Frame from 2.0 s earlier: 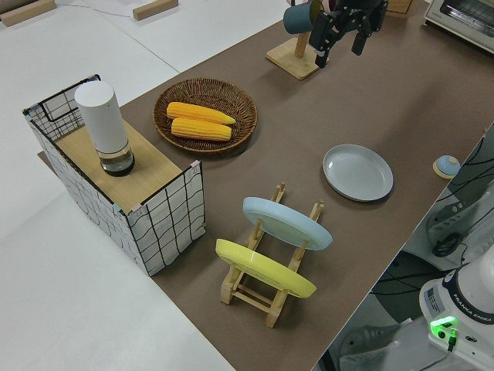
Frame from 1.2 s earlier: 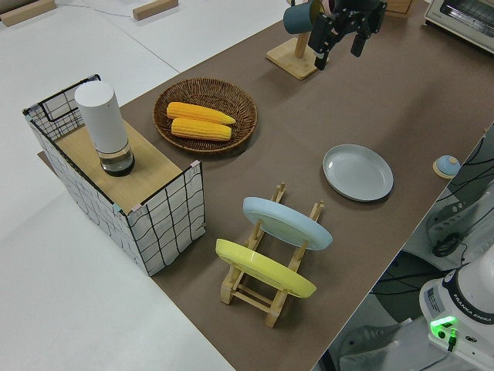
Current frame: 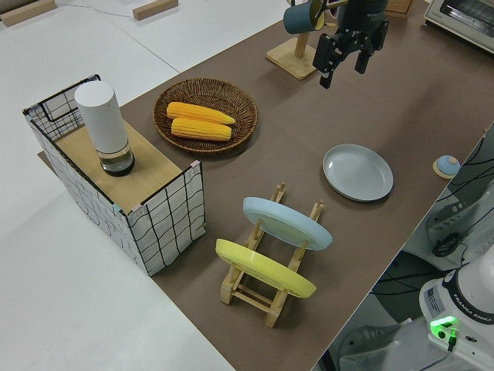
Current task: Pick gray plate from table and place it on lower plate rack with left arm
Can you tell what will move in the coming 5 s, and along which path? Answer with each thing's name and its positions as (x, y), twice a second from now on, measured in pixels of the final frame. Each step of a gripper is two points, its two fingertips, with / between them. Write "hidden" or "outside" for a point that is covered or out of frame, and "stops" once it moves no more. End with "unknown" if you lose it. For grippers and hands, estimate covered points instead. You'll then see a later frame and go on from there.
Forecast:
robot's left gripper: (357, 72)/(326, 86) (359, 102)/(329, 116) (355, 131)/(327, 144) (353, 154)/(326, 168) (351, 166)/(325, 180) (348, 177)/(323, 190) (343, 182)/(319, 195) (341, 184)/(319, 196) (330, 189)/(329, 190) (330, 190)/(330, 190) (335, 186)/(335, 186)

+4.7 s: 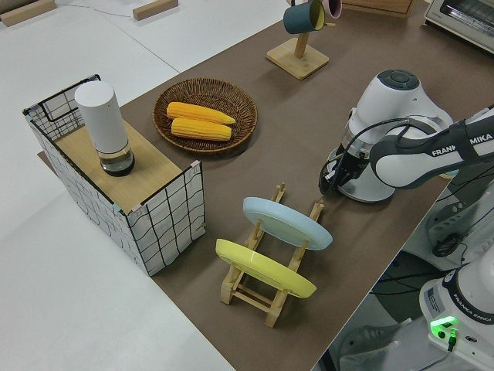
gray plate: (361, 174) (367, 163) (374, 152) (384, 124) (394, 97) (386, 99) (359, 107) (333, 117) (324, 132) (319, 148) (313, 164)
robot's left gripper: (332, 191)/(332, 191) (337, 182)/(337, 182) (343, 167)/(343, 167) (350, 138)/(350, 138) (360, 113)/(360, 113) (351, 108)/(351, 108) (333, 114)/(333, 114) (320, 122)/(320, 122) (320, 142)/(320, 142) (326, 148)/(326, 148) (318, 168)/(318, 168)

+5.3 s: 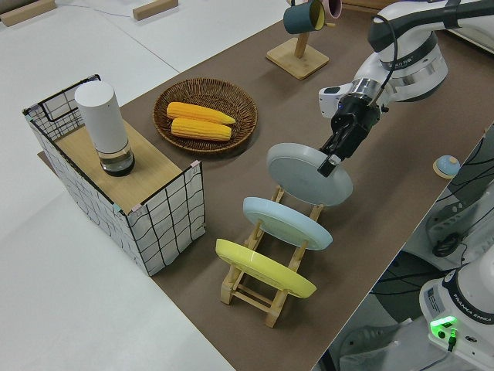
gray plate: (310, 175) (310, 186) (306, 189) stops
robot's left gripper: (322, 177)/(322, 177) (323, 188)/(323, 188) (317, 188)/(326, 183) (305, 174)/(333, 155) (319, 85)/(334, 62) (349, 47)/(350, 37) (375, 25)/(358, 32) (368, 13)/(337, 19) (359, 4)/(323, 9) (351, 9)/(314, 15) (352, 9)/(315, 15)

